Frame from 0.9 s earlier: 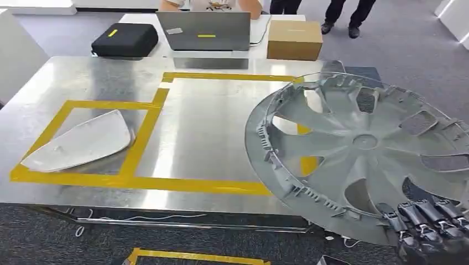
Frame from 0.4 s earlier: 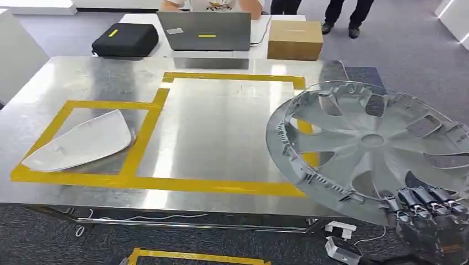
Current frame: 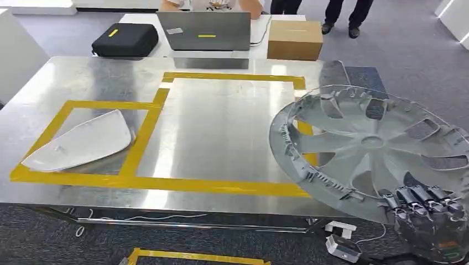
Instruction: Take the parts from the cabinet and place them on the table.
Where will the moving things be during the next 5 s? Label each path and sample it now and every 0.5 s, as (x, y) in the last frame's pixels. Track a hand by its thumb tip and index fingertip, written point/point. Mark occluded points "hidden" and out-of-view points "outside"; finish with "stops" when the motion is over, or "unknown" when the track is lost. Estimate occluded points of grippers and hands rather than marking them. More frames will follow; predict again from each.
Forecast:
gray plastic hubcap: (376, 152) (366, 123) (280, 123) (283, 128) (262, 133) (254, 132) (251, 127) (248, 122) (238, 116) (231, 114) (236, 123)
right robot hand: (394, 205)/(380, 191) (393, 168)/(381, 158) (303, 142)/(291, 132) (290, 144)/(279, 134) (271, 145)/(259, 136) (265, 144)/(253, 134) (261, 134)/(248, 122) (256, 122)/(243, 107) (237, 115)/(221, 101) (224, 115)/(206, 100) (233, 136)/(219, 122)

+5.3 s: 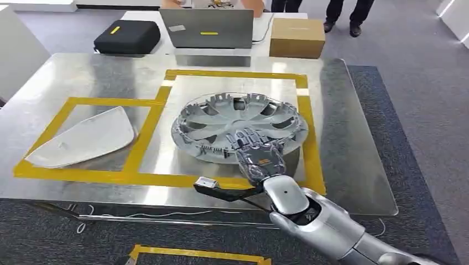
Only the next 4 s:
gray plastic hubcap: (240, 128) (240, 129) (239, 132) (237, 133) (237, 133) (240, 134) (240, 134) (222, 129) (228, 116)
right robot hand: (239, 149)/(227, 135) (238, 151)/(226, 137) (231, 154)/(215, 139) (225, 156)/(206, 139) (222, 159)/(200, 136) (221, 163)/(198, 138) (221, 166)/(198, 142) (225, 168)/(202, 144) (230, 168)/(207, 143)

